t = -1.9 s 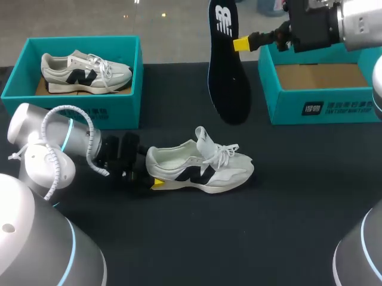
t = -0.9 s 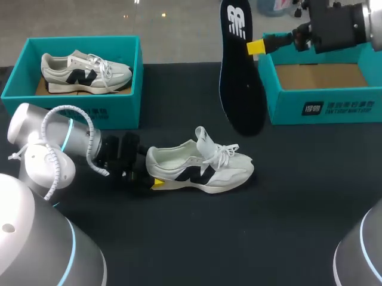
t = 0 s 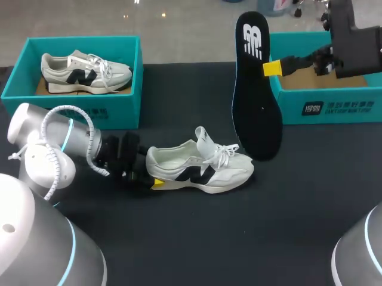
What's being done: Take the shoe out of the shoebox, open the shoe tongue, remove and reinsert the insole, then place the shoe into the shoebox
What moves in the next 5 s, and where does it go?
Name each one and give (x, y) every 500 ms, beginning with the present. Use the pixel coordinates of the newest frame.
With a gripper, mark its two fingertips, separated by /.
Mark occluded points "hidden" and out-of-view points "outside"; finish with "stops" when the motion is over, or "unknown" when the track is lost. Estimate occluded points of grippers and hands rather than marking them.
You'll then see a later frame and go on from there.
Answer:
robot's left gripper: (163, 163)/(163, 184) (163, 163)/(163, 184) (160, 162)/(160, 185) (156, 160)/(156, 182) (155, 156)/(155, 177) (150, 155)/(151, 177) (147, 148)/(146, 171) (147, 142)/(147, 166) (147, 142)/(147, 165) (152, 134)/(152, 158) (172, 124)/(171, 148)

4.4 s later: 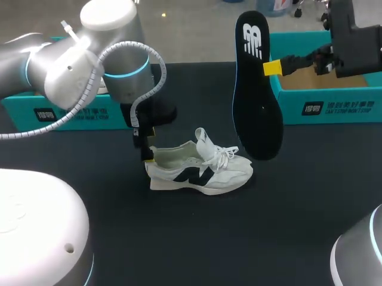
white sneaker: (198, 168) (198, 168) (198, 168) (198, 168) (198, 168) (198, 168) (202, 162) (205, 157) (203, 153) (197, 151) (195, 148)
robot's left gripper: (150, 138)/(149, 162) (167, 123)/(166, 147) (184, 131)/(183, 153) (195, 141)/(194, 156) (195, 150)/(195, 152) (195, 151)/(195, 152) (200, 146)/(199, 147) (201, 137)/(200, 138) (203, 137)/(202, 137) (201, 137)/(199, 136) (199, 134)/(198, 133)

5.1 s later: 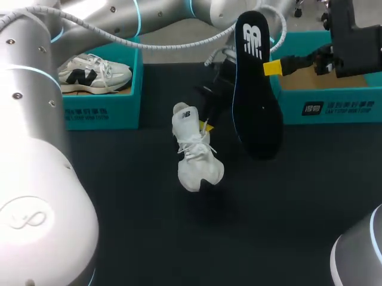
white sneaker: (196, 149) (198, 150) (200, 155) (202, 163) (202, 164) stops
black and blue insole: (257, 89) (257, 89) (257, 89) (257, 89) (257, 89) (257, 89) (257, 89) (257, 89) (257, 89) (261, 74) (260, 71)
robot's left gripper: (200, 134)/(198, 134) (201, 136)/(200, 135) (206, 143)/(204, 142) (210, 152)/(209, 151) (218, 159)/(209, 149) (226, 145)/(204, 130) (229, 128)/(204, 119) (229, 126)/(201, 120) (235, 118)/(207, 115) (228, 90)/(198, 95) (217, 66)/(185, 76)
robot's right gripper: (265, 70)/(265, 70) (265, 70)/(265, 70) (265, 70)/(265, 70) (265, 70)/(265, 70) (265, 70)/(265, 70) (265, 70)/(265, 70) (265, 70)/(265, 70) (265, 70)/(265, 70) (265, 70)/(265, 70) (274, 52)/(274, 52) (271, 50)/(271, 50)

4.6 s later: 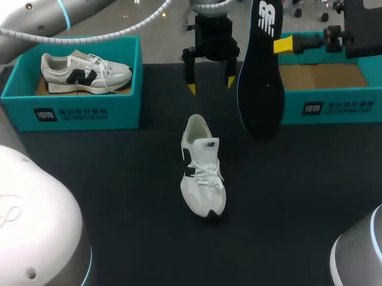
black and blue insole: (263, 70) (260, 72) (257, 74) (256, 70) (255, 64) (246, 51) (242, 46) (229, 48) (222, 48) (215, 48) (212, 49)
robot's left gripper: (224, 87)/(195, 93) (216, 61)/(183, 73) (206, 47)/(174, 64) (202, 43)/(174, 65) (203, 34)/(181, 60) (197, 30)/(183, 60) (194, 31)/(185, 61) (204, 31)/(200, 62) (208, 33)/(208, 54) (212, 46)/(212, 49) (208, 45)/(208, 48)
robot's right gripper: (274, 48)/(274, 48) (271, 50)/(271, 50) (268, 52)/(268, 52) (267, 51)/(268, 52) (267, 43)/(267, 43) (255, 28)/(255, 29) (248, 25)/(248, 25) (237, 25)/(237, 25) (227, 25)/(228, 25) (223, 26)/(223, 26) (225, 17)/(233, 37)

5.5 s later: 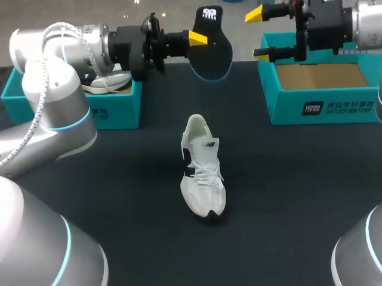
black and blue insole: (209, 46) (209, 45) (209, 48) (209, 48) (207, 49) (197, 51) (196, 48) (197, 52) (199, 54) (202, 57) (198, 58)
robot's left gripper: (206, 42)/(206, 44) (205, 39)/(205, 42) (206, 45)/(206, 47) (205, 43)/(206, 46) (204, 46)/(204, 49) (193, 51)/(193, 53) (193, 48)/(192, 50) (193, 55)/(193, 56) (199, 53)/(198, 54) (198, 52)/(197, 52) (192, 51)/(191, 50)
robot's right gripper: (246, 21)/(252, 52) (253, 27)/(257, 58) (270, 32)/(270, 62) stops

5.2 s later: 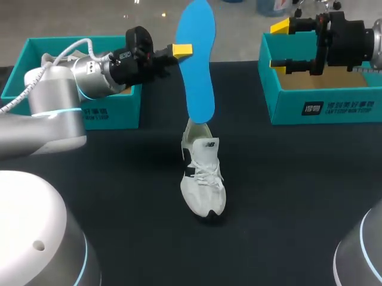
black and blue insole: (197, 59) (197, 70) (196, 73) (199, 74) (201, 74) (205, 75) (206, 76) (205, 77) (204, 78) (201, 79) (199, 79)
robot's left gripper: (193, 51)/(191, 50) (194, 60)/(193, 59) (193, 63)/(192, 61) (195, 64)/(195, 62) (199, 64)/(199, 63) (202, 65)/(202, 63) (203, 66)/(202, 64) (202, 67)/(202, 65) (201, 67)/(201, 65) (197, 68)/(197, 66) (196, 68)/(196, 66)
robot's right gripper: (270, 32)/(269, 62) (262, 33)/(269, 59) (240, 36)/(262, 53) (228, 45)/(260, 52) (214, 47)/(251, 54) (186, 50)/(227, 50) (182, 48)/(223, 46) (180, 47)/(221, 45) (173, 38)/(214, 40) (187, 27)/(226, 42) (198, 21)/(231, 44)

